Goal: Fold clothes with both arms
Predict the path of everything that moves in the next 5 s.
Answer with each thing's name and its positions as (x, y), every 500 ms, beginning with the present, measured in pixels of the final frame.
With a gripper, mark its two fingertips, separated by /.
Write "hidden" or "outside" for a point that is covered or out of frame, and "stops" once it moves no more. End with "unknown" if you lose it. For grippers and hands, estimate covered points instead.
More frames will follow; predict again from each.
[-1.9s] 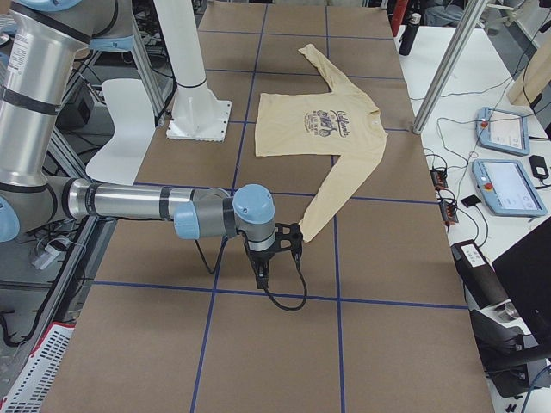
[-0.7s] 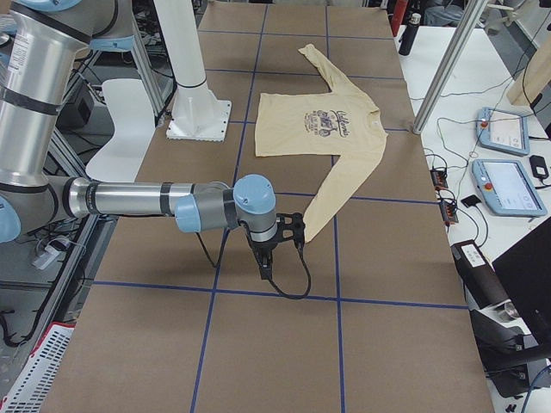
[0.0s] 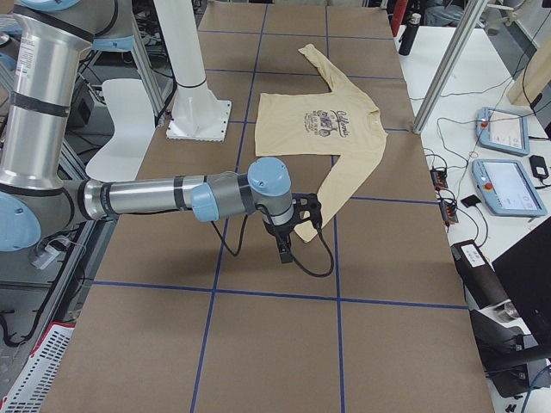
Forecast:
robot's right gripper: (281, 231)/(286, 259) (298, 220)/(305, 247) (299, 225)/(306, 252) (304, 219)/(306, 243) (314, 218)/(314, 241) (315, 223)/(315, 241) (312, 228)/(312, 244) (311, 232)/(311, 243) (309, 237)/(309, 238) (317, 219)/(317, 219) (343, 164)/(343, 164)

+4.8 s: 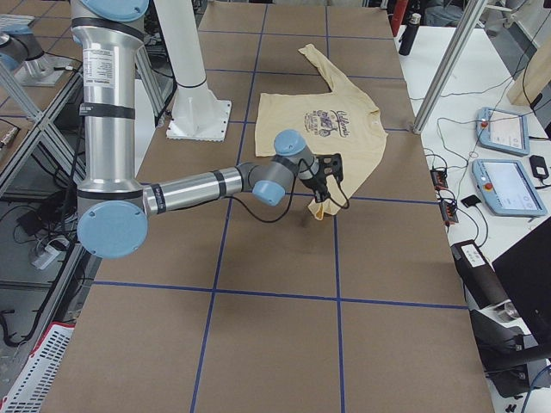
pale yellow long-sleeve shirt: (328, 131) (328, 127) (328, 123) (328, 119) stops
robot's left gripper: outside outside outside outside outside outside outside outside/(323, 2) (320, 13)/(311, 20) (313, 18)/(304, 26) (309, 30)/(301, 39)
robot's right gripper: (329, 195)/(329, 196) (353, 135)/(352, 135) (364, 96)/(364, 97) (372, 64)/(372, 64) (361, 50)/(361, 50) (362, 32)/(356, 42) (364, 34)/(357, 46) (357, 72)/(353, 86) (335, 124)/(338, 141) (310, 186)/(315, 209) (300, 200)/(304, 226)

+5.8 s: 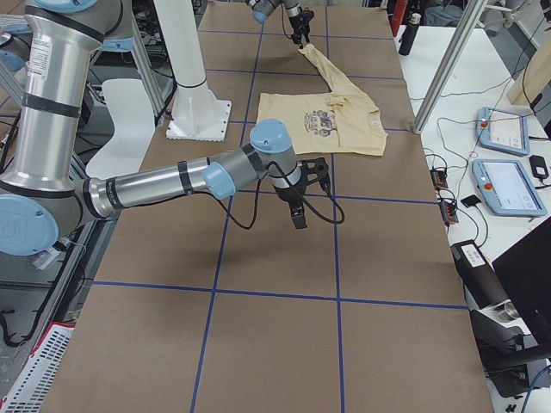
robot's left gripper: (308, 44)/(302, 50) (307, 45)/(302, 51) (306, 46)/(301, 51) (305, 47)/(300, 52) (305, 48)/(300, 52) (304, 48)/(300, 52) (304, 49)/(300, 52) (302, 50)/(302, 50) (302, 49)/(302, 49) (313, 49)/(313, 49) (331, 59)/(331, 59)

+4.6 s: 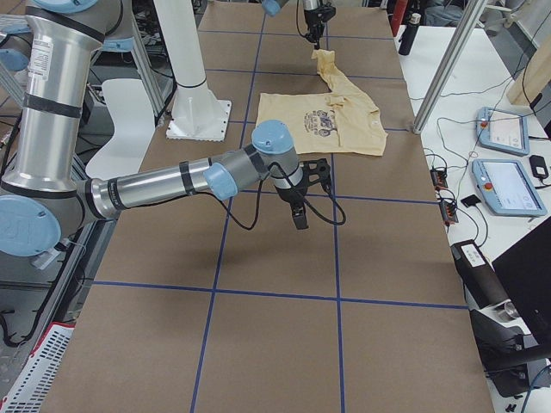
robot's left gripper: (317, 50)/(317, 50) (336, 64)/(336, 64) (341, 101)/(340, 102) (336, 119)/(335, 123) (334, 108)/(329, 120) (315, 82)/(307, 91) (291, 69)/(284, 77) (273, 81)/(271, 90) (269, 89)/(267, 97) (265, 92)/(264, 98) (263, 93)/(262, 98)
robot's right gripper: (301, 201)/(305, 227) (301, 201)/(305, 227) (301, 202)/(305, 228) (301, 202)/(305, 228) (312, 181)/(314, 206) (300, 148)/(298, 169) (274, 139)/(270, 158) (264, 138)/(259, 156) stops

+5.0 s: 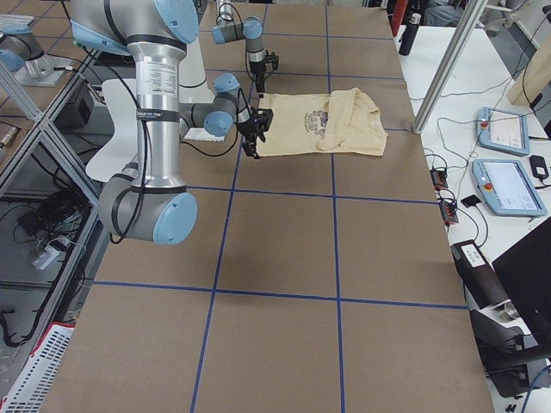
robot's right gripper: (264, 141)/(258, 158) (264, 141)/(258, 158) (264, 142)/(258, 158) (264, 142)/(259, 159) (265, 143)/(259, 159) (256, 142)/(251, 157) (253, 146)/(250, 156) (258, 148)/(256, 158) stops

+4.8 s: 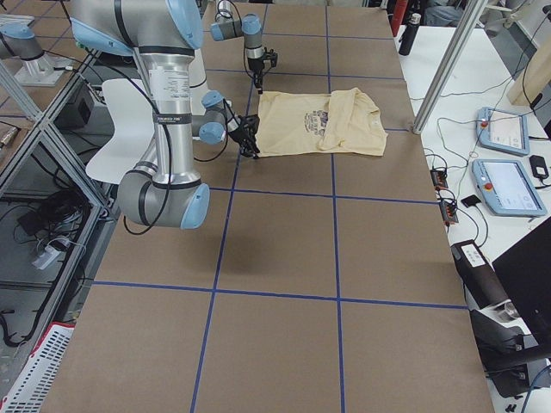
pale yellow long-sleeve shirt: (321, 124) (314, 120) (308, 116) (301, 114) (296, 117) (303, 118) (305, 120) stops
robot's left gripper: (261, 94)/(261, 94) (261, 94)/(261, 94) (258, 85)/(258, 85) (242, 50)/(242, 50) (254, 60)/(254, 60) (294, 67)/(294, 67) (311, 61)/(311, 61) (322, 75)/(321, 75) (327, 80)/(327, 81) (327, 68)/(322, 77) (314, 72)/(308, 81)
robot's right gripper: (258, 152)/(257, 159) (259, 152)/(259, 152) (260, 137)/(260, 137) (237, 107)/(237, 107) (256, 107)/(256, 107) (297, 118)/(297, 118) (316, 120)/(316, 120) (326, 128)/(326, 128) (338, 134)/(337, 138) (338, 128)/(335, 143) (332, 132)/(330, 149)

